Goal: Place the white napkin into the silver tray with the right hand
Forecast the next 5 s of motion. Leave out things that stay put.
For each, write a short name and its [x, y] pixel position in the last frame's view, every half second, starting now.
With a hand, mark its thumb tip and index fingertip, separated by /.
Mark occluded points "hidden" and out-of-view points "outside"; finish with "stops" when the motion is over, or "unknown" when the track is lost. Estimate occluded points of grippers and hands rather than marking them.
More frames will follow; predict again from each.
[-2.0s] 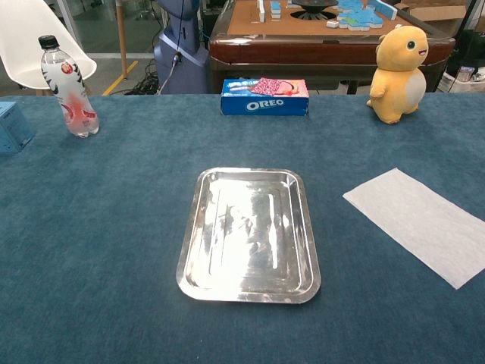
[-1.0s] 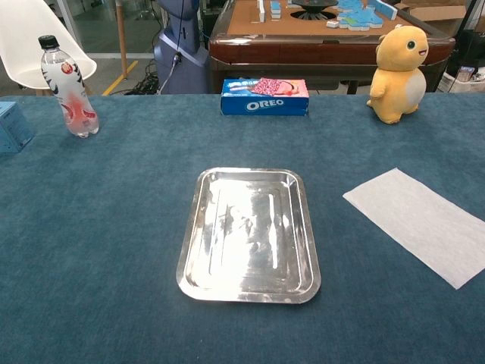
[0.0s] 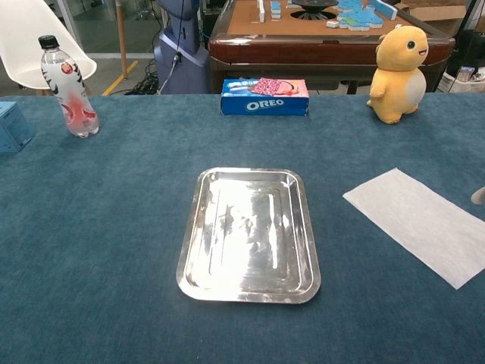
white napkin: [426, 222] [426, 222] [426, 222] [425, 222] [423, 219] [421, 215] [420, 212] [421, 210] [417, 193] [403, 165] [335, 154]
right robot hand: [483, 277]/[473, 199] [483, 279]/[443, 197] [481, 282]/[425, 201] [468, 279]/[414, 204] [458, 274]/[410, 200] [447, 262]/[429, 231] [443, 253]/[433, 240] [442, 231]/[443, 225] [439, 195]/[442, 187] [403, 149]/[407, 141] [327, 133]/[330, 125]

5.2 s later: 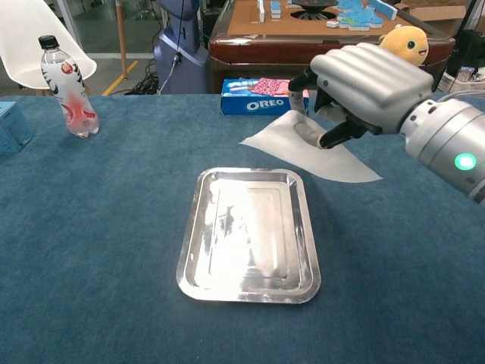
white napkin: [308, 149] [261, 163] [254, 183] [255, 192] [258, 198] [261, 201] [261, 203] [257, 212] [252, 231] stops
right robot hand: [296, 127]/[299, 119] [246, 150]/[249, 142] [237, 175]/[242, 167] [235, 187]/[241, 179] [238, 188]/[245, 179] [248, 186]/[251, 176] [255, 188]/[251, 174] [249, 212]/[217, 126] [236, 209]/[202, 115] [305, 172]/[301, 136] [376, 139]/[380, 109]

